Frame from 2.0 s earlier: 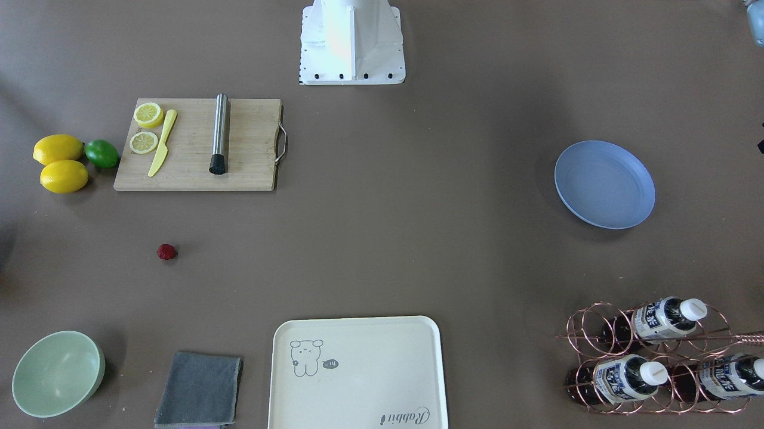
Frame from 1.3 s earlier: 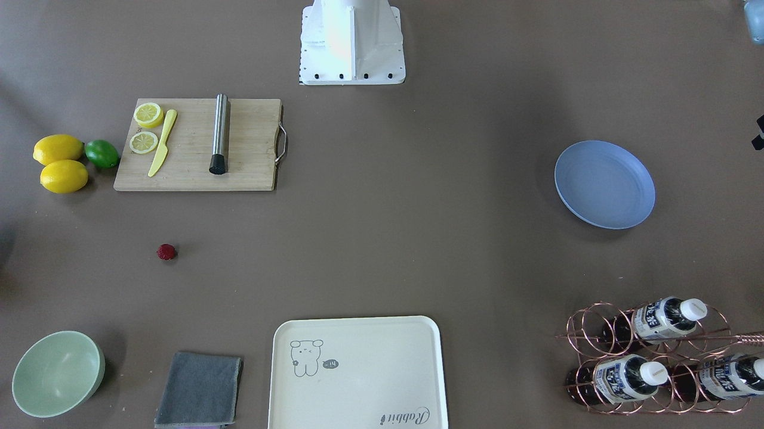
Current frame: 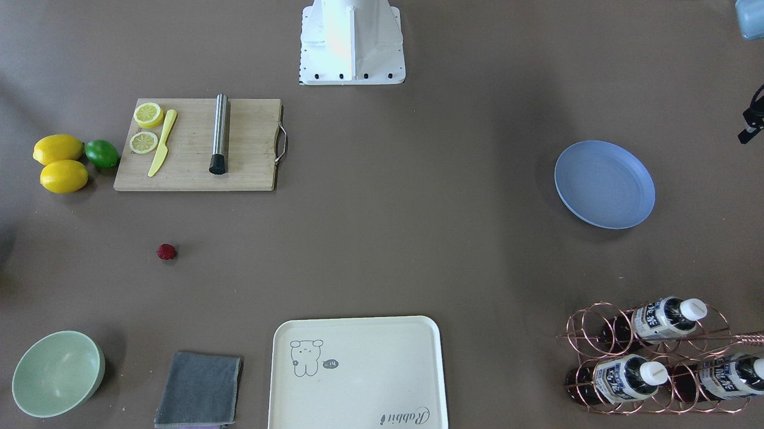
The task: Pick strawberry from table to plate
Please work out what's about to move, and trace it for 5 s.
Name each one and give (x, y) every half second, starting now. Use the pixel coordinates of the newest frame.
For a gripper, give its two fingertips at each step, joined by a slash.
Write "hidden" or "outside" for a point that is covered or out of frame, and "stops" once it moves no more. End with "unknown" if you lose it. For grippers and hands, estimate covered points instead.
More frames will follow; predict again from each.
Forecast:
blue plate: (604, 185) (604, 185) (604, 185) (604, 185) (604, 185) (603, 188) (602, 195) (561, 194) (506, 190) (419, 184) (369, 180)
robot's left gripper: outside/(744, 140) outside/(734, 135) (763, 146)/(722, 143) (712, 172)/(675, 170) (673, 188)/(640, 186) (660, 194)/(641, 193) (649, 194)/(647, 194) (632, 187)/(631, 187) (558, 186)/(557, 186) (461, 181)/(460, 181) (412, 171)/(410, 171)
robot's right gripper: outside outside outside outside outside outside outside outside outside (15, 180)/outside (77, 197)/(27, 207)

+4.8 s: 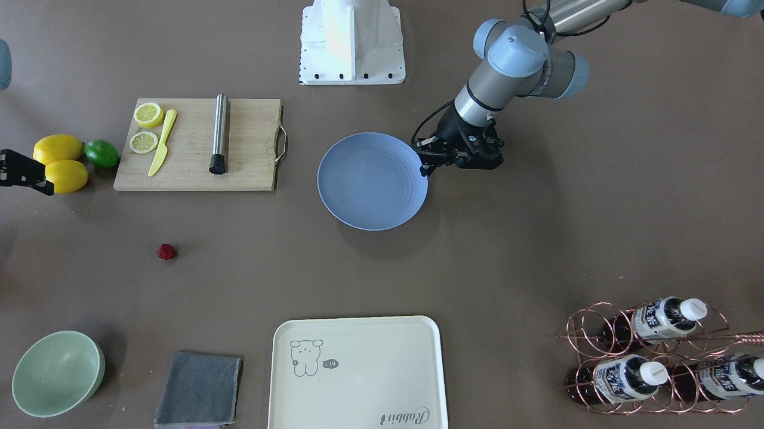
blue plate: (372, 181) (364, 180) (355, 178) stops
red strawberry: (167, 251) (167, 251) (167, 251) (167, 251) (167, 251) (167, 251) (181, 252) (208, 244) (269, 213) (329, 181) (347, 175)
robot's left gripper: (426, 175)/(425, 175) (402, 169)/(401, 169) (402, 170)/(398, 170) (419, 173)/(393, 173) (424, 178)/(395, 178) (425, 178)/(395, 178) (425, 178)/(395, 178) (435, 186)/(405, 186) (523, 214)/(489, 212) (591, 224)/(555, 221) (605, 222)/(569, 220)
robot's right gripper: (49, 190)/outside (107, 200)/(56, 210) (147, 216)/(100, 225) (172, 238)/(129, 247) (178, 246)/(137, 255) (182, 249)/(145, 258) (176, 253)/(160, 256) (220, 248)/(204, 251) (310, 197)/(296, 199) (353, 174)/(339, 176) (358, 181)/(344, 182)

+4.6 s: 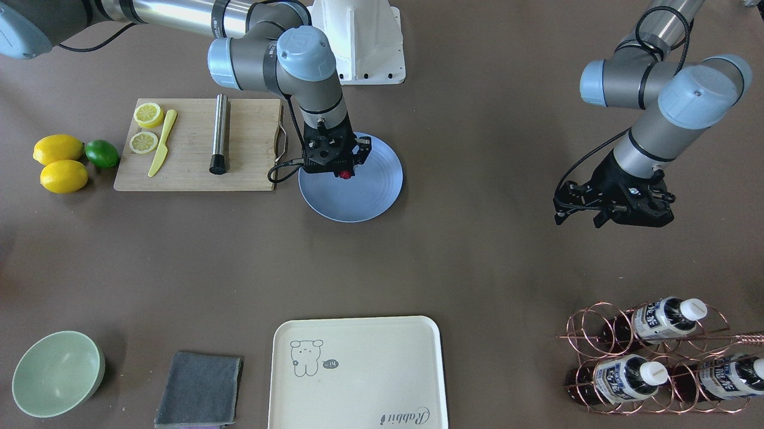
robot's left gripper: (598, 224)/(562, 221) (605, 222)/(569, 220) (608, 222)/(571, 220) (690, 219)/(650, 215) outside/(743, 190) outside outside outside outside outside outside
robot's right gripper: (355, 176)/(341, 177) (359, 182)/(345, 183) (365, 183)/(337, 185) (289, 195)/(244, 198) (80, 215)/(27, 224) outside outside outside stops

